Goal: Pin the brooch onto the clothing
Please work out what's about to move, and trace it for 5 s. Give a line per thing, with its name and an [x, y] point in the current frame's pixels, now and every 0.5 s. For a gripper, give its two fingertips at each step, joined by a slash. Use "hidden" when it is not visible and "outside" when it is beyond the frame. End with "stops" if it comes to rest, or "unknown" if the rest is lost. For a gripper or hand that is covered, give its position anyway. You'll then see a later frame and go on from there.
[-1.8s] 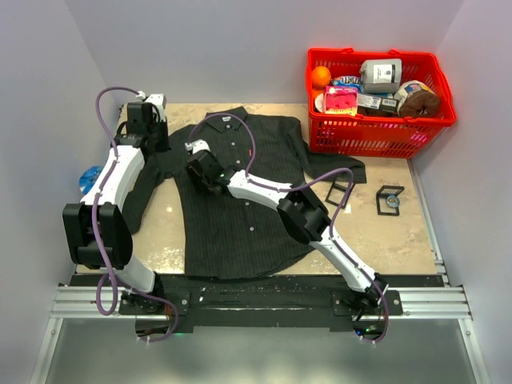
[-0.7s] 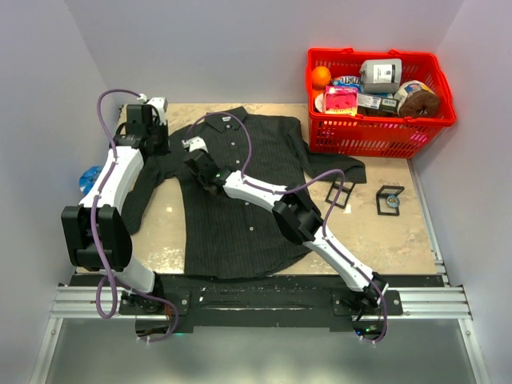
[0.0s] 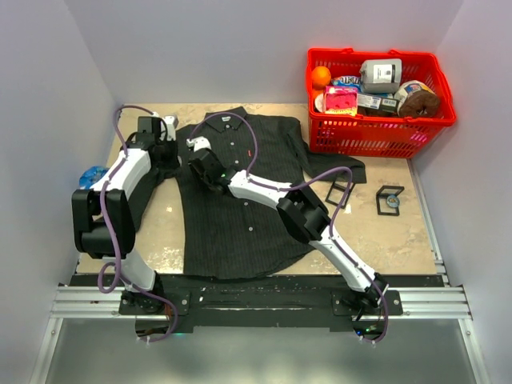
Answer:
round white brooch: [178, 161] [181, 165] [186, 171] [188, 172] hidden hidden hidden hidden hidden hidden [195, 168]
robot's left gripper: [178, 166]/[178, 166] [180, 169]/[181, 169] [186, 176]/[187, 176] [188, 178]/[188, 178] [191, 179]/[191, 179] [192, 179]/[192, 179] [192, 179]/[193, 179] [194, 177]/[194, 177] stops

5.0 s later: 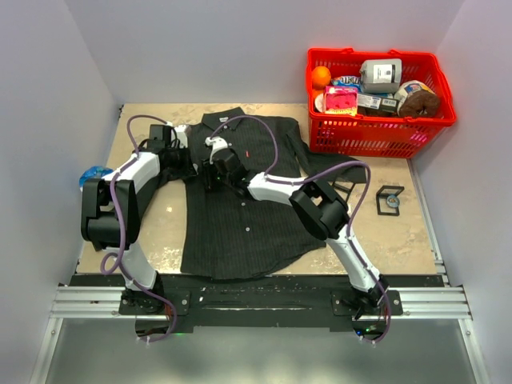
round white brooch: [194, 168] [198, 169] [203, 175] [203, 177] [201, 176] [199, 176] [196, 177] stops
robot's left gripper: [195, 173]/[195, 173] [197, 173]/[198, 173] [203, 181]/[203, 181] [203, 181]/[204, 182] [200, 181]/[204, 182] [196, 181]/[203, 183] [193, 185]/[199, 186] [192, 185]/[192, 185] [195, 185]/[195, 185] stops
robot's right gripper: [202, 179]/[209, 177] [212, 162]/[224, 157] [208, 181]/[219, 175] [209, 179]/[218, 174] [211, 178]/[219, 173] [210, 178]/[218, 173] [210, 178]/[218, 173] [209, 178]/[217, 173] [198, 173]/[206, 167] [200, 180]/[208, 173] [199, 178]/[207, 173]

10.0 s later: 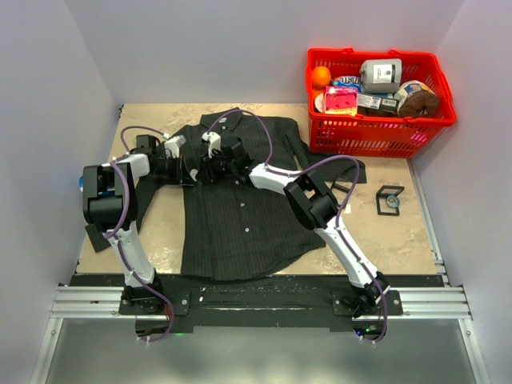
robot's right gripper: [195, 178]/[199, 176] [198, 183]/[206, 176] [203, 173]/[210, 169] [200, 174]/[207, 170] stops

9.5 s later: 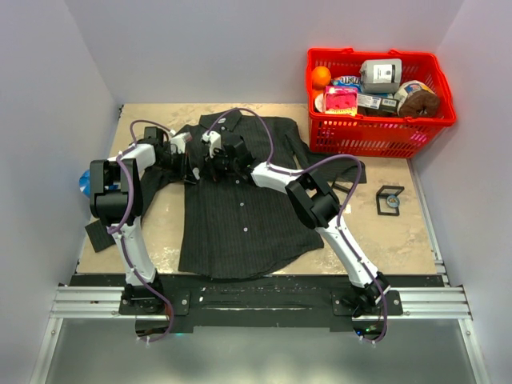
robot's right gripper: [199, 175]/[199, 175] [199, 176]/[199, 175] [203, 172]/[210, 167] [208, 167]/[212, 163] [209, 174]/[213, 171] [209, 175]/[213, 172] [208, 176]/[211, 173] [206, 177]/[210, 174] stops

